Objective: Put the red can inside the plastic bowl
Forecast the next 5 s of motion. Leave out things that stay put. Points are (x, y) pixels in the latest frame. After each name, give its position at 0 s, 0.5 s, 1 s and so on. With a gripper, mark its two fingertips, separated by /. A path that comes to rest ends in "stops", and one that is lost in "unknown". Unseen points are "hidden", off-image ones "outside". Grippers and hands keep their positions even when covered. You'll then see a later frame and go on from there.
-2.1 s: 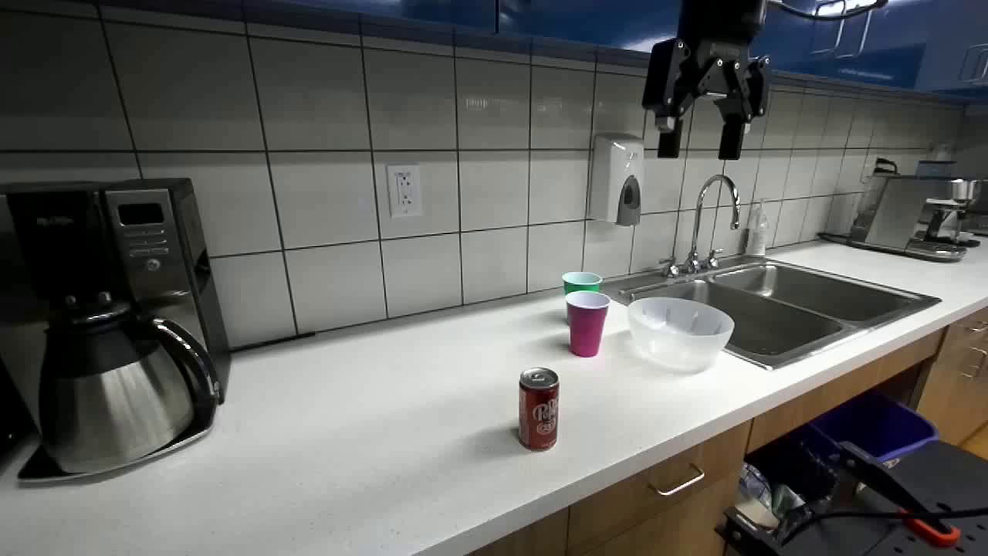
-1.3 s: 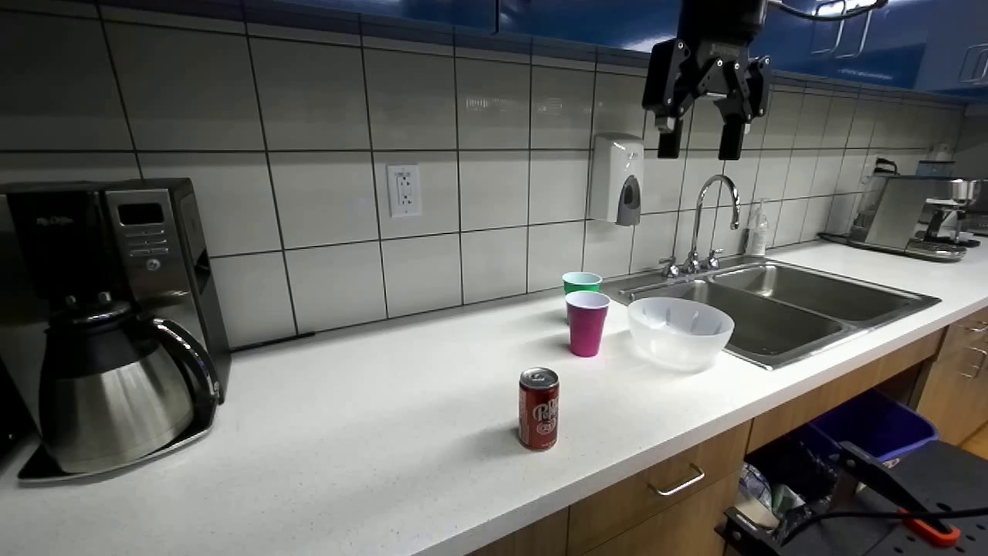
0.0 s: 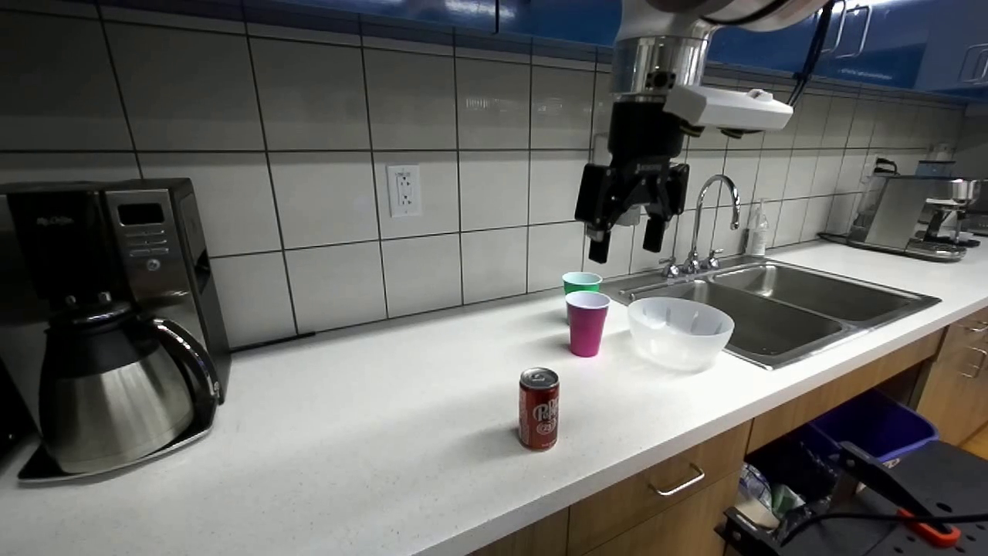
gripper: (647, 248)/(600, 259) (612, 273)/(567, 286) (569, 300)/(523, 316) (554, 327)/(508, 343) (552, 349)/(507, 366) (554, 369)/(509, 387) (562, 384)/(518, 403) (569, 396)/(525, 416) (557, 401)/(521, 417) (551, 402)/(522, 415) (543, 392)/(514, 405)

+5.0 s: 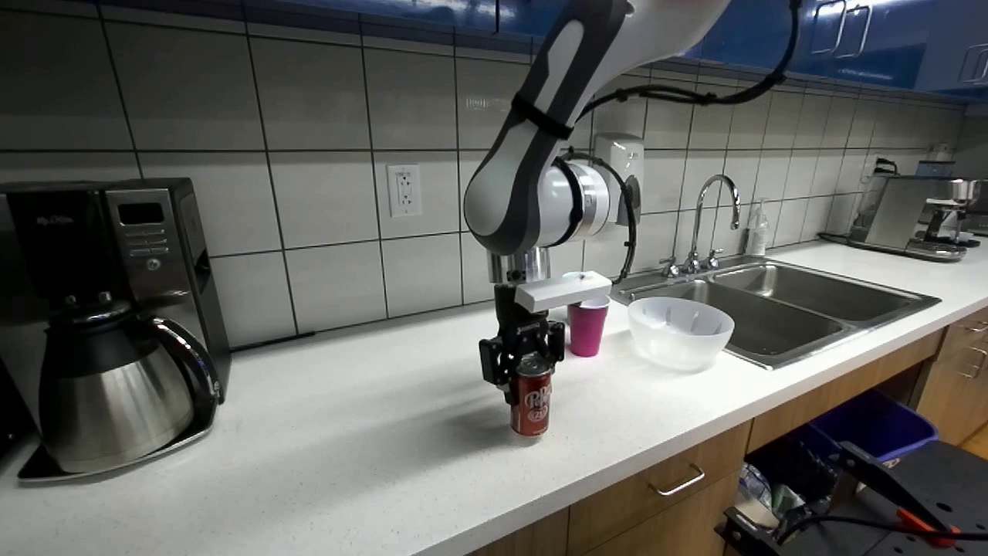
red soda can: (531, 395) (525, 367) (543, 340) (584, 321) (632, 306) (672, 291) (693, 284) (704, 269) (703, 267) (693, 277) (679, 292)
gripper: (543, 392)/(514, 405) (535, 365)/(505, 377) (556, 338)/(525, 349) (595, 321)/(563, 331) (645, 307)/(614, 315) (685, 293)/(654, 299) (706, 289)/(675, 293) (719, 271)/(689, 275) (716, 269)/(688, 272) (701, 279)/(673, 281) (683, 294)/(657, 296)

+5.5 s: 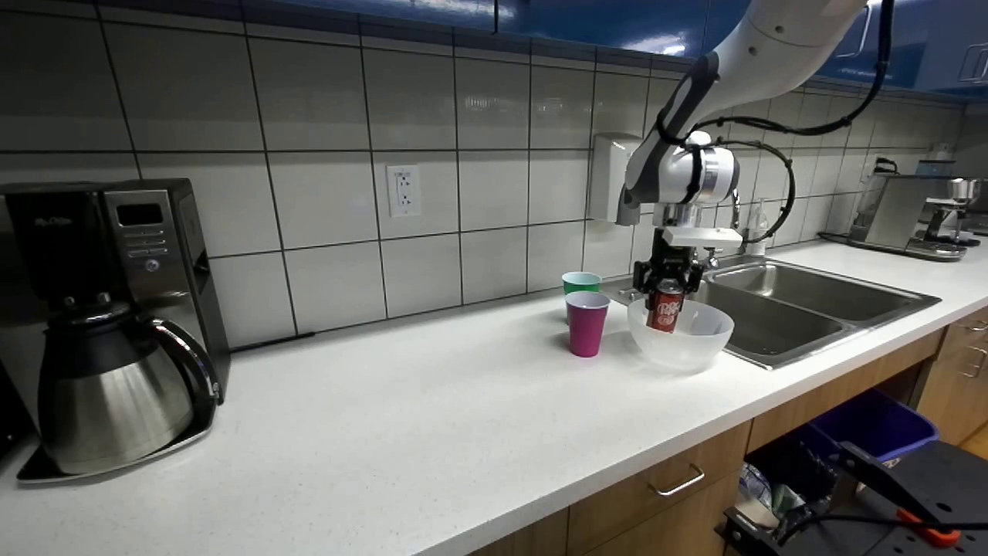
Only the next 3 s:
red soda can: (665, 306) (664, 314) (662, 322) stops
gripper: (677, 311)/(652, 312) (675, 328)/(649, 329) (677, 328)/(649, 328) (681, 310)/(644, 309) (684, 282)/(645, 281) (674, 281)/(632, 280) (661, 296)/(616, 298)

